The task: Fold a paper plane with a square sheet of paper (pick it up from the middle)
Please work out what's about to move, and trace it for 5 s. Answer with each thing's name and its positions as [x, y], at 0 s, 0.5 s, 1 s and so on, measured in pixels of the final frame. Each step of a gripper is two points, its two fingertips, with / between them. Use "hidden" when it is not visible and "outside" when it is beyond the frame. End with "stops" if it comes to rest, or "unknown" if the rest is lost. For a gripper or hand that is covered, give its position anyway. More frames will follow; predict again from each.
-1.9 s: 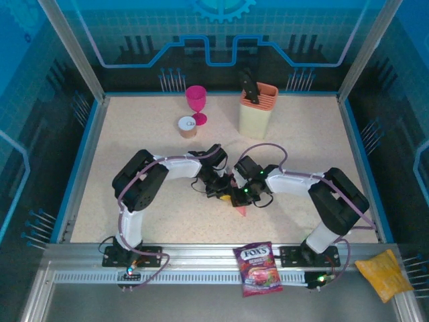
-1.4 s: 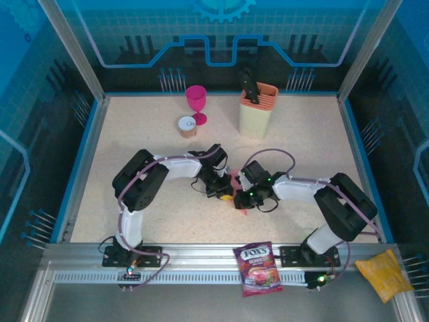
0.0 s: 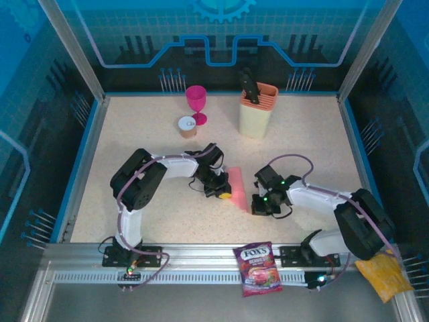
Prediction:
pink folded paper: [234, 187] [221, 183] [214, 181] [214, 180] [215, 180] [216, 180] [215, 180] [212, 180] stops
robot's left gripper: [229, 197]/[229, 197] [214, 193]/[215, 193] [215, 191]/[215, 191] [215, 191]/[215, 190] [216, 190]/[216, 190] [216, 190]/[216, 190] [216, 191]/[216, 190] [211, 191]/[211, 191] [193, 187]/[193, 187] [224, 186]/[224, 186] [224, 188]/[224, 188]
robot's right gripper: [255, 213]/[255, 213] [244, 200]/[244, 200] [229, 194]/[229, 194] [229, 194]/[229, 194] [239, 190]/[239, 190] [250, 186]/[250, 186] [230, 190]/[230, 190] stops

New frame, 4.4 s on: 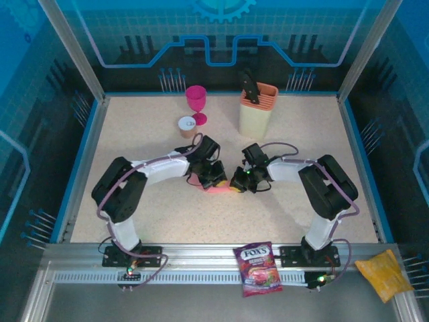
pink folded paper: [211, 180] [211, 180] [211, 180] [211, 180] [211, 180] [211, 180] [215, 180] [220, 179] [218, 179] stops
robot's left gripper: [224, 183]/[224, 182] [224, 187]/[224, 187] [221, 192]/[221, 192] [212, 193]/[212, 193] [197, 196]/[197, 196] [212, 179]/[213, 179] [218, 192]/[219, 192] [219, 192]/[219, 192] [214, 186]/[220, 183] [205, 189]/[212, 183] [203, 192]/[210, 186]
robot's right gripper: [232, 189]/[232, 189] [232, 189]/[232, 189] [232, 189]/[232, 189] [231, 189]/[231, 189] [231, 189]/[231, 189] [231, 189]/[231, 189] [233, 190]/[233, 190] [253, 193]/[254, 193] [244, 184]/[244, 184] [231, 188]/[231, 188] [230, 188]/[230, 188]

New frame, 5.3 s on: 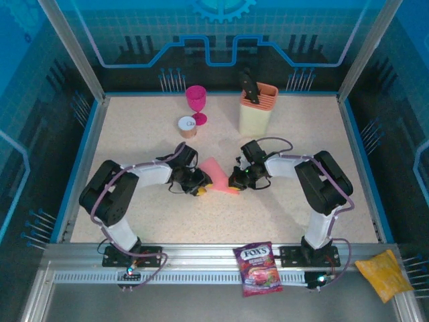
robot's left gripper: [205, 191]/[211, 187] [208, 187]/[211, 185] [202, 188]/[209, 182] [203, 189]/[207, 185] [208, 183]/[209, 182] [209, 182]/[209, 181] [210, 178]/[211, 177] [210, 183]/[211, 183] stops
robot's right gripper: [230, 188]/[230, 188] [229, 188]/[229, 188] [229, 188]/[229, 188] [229, 188]/[229, 188] [228, 188]/[228, 188] [228, 188]/[229, 188] [225, 182]/[232, 183] [221, 192]/[229, 190] [224, 194]/[230, 192] stops

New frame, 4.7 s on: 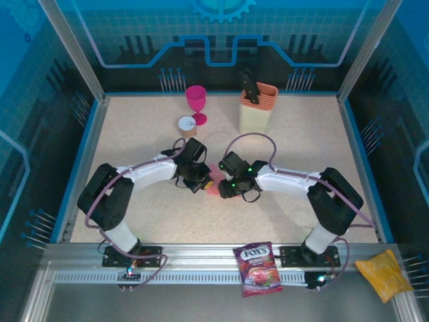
robot's left gripper: [210, 185]/[210, 185] [210, 185]/[210, 185] [210, 186]/[210, 186] [210, 186]/[210, 186] [209, 186]/[210, 186] [209, 187]/[209, 186] [209, 187]/[209, 186] [209, 187]/[210, 186] [210, 185]/[211, 184] [204, 180]/[205, 180] [194, 184]/[202, 179]
robot's right gripper: [224, 192]/[231, 190] [226, 194]/[236, 190] [223, 192]/[231, 189] [222, 198]/[228, 195] [224, 200]/[229, 197] [223, 196]/[229, 194] [223, 198]/[230, 195] [224, 199]/[228, 197] stops

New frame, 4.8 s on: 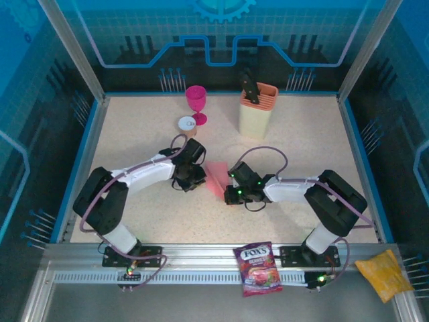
pink folded paper: [219, 181] [220, 180] [222, 179] [225, 178] [226, 177] [226, 176] [226, 176] [225, 176] stops
robot's left gripper: [199, 185]/[201, 184] [204, 182]/[204, 181] [211, 182]/[211, 182] [218, 181]/[219, 181] [223, 178]/[223, 178] [227, 180]/[227, 180] stops

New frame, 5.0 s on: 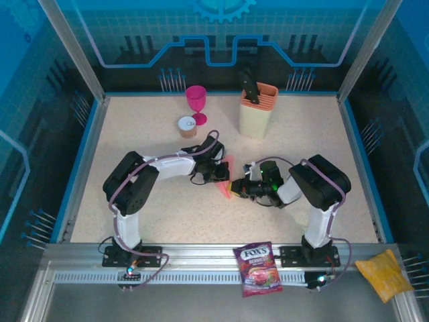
robot's right gripper: [229, 192]/[229, 192] [229, 192]/[229, 192] [228, 191]/[229, 192] [242, 192]/[242, 192] [229, 191]/[229, 191] [226, 185]/[226, 185] [226, 188]/[226, 188] [230, 196]/[230, 196] [237, 206]/[238, 206] [229, 195]/[229, 195] [228, 195]/[228, 196]

